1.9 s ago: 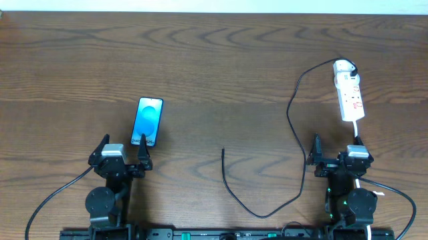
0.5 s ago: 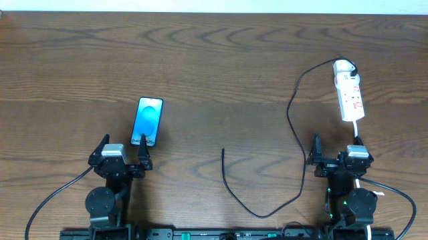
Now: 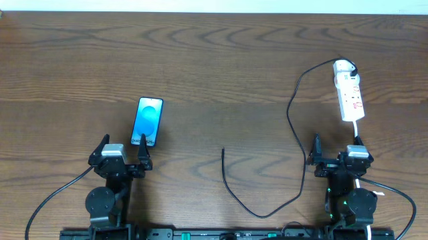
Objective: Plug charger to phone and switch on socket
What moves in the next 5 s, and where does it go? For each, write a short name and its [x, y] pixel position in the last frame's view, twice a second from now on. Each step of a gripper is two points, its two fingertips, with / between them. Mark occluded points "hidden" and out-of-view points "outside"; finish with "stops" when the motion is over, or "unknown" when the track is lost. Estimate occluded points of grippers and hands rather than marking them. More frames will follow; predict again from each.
robot's left gripper: [110, 136]/[143, 136] [110, 136]/[143, 136] [110, 135]/[143, 135] [109, 133]/[143, 134] [99, 115]/[137, 117] [96, 79]/[133, 81] [109, 66]/[143, 68] [126, 83]/[157, 87] [126, 83]/[156, 87] [124, 83]/[157, 87] [131, 97]/[161, 100]

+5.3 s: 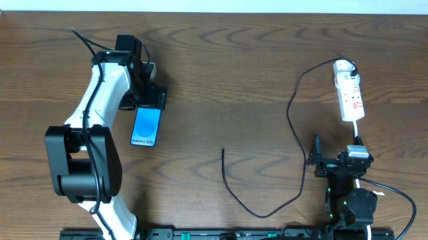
robot's left gripper: [133, 103]/[163, 106] [130, 104]/[160, 107] [132, 112]/[161, 115] [133, 117]/[162, 120] [134, 118]/[162, 121] [135, 119]/[163, 123] stops

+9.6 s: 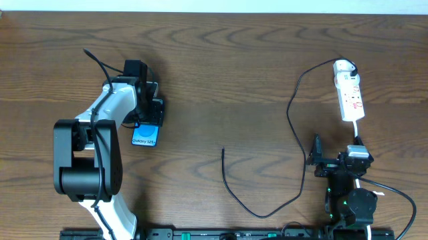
blue-screen smartphone: [148, 122] [148, 122] [146, 117] [158, 113] [180, 93] [200, 74] [201, 72] [202, 71] stops
robot's left gripper: [139, 119]/[160, 122] [139, 119]/[160, 122] [137, 114]/[158, 117] [145, 110]/[166, 111] [180, 99]/[194, 91] [197, 78]/[201, 60] [201, 79]/[201, 54] stops

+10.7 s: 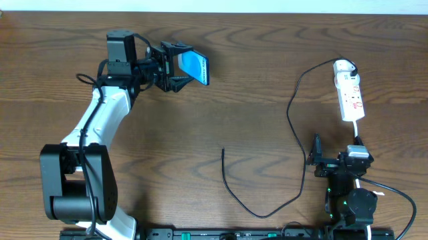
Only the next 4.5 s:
blue-screen smartphone: [193, 65] [191, 65] [195, 65] [195, 65] [194, 64] [193, 64] [192, 62] [196, 61] [209, 65] [218, 68]
robot's left gripper: [192, 73]/[191, 50] [189, 73]/[191, 50] [192, 73]/[195, 52] [192, 73]/[195, 52] [190, 72]/[194, 51] [190, 72]/[194, 50] [190, 72]/[194, 50] [193, 68]/[197, 47] [205, 72]/[211, 51] [218, 77]/[225, 57]
robot's right gripper: [317, 134]/[355, 136] [317, 134]/[355, 136] [317, 134]/[355, 136] [308, 133]/[347, 129] [303, 126]/[342, 114] [275, 97]/[300, 80] [262, 94]/[280, 72] [253, 85]/[272, 71] [230, 90]/[252, 77] [230, 88]/[254, 76]

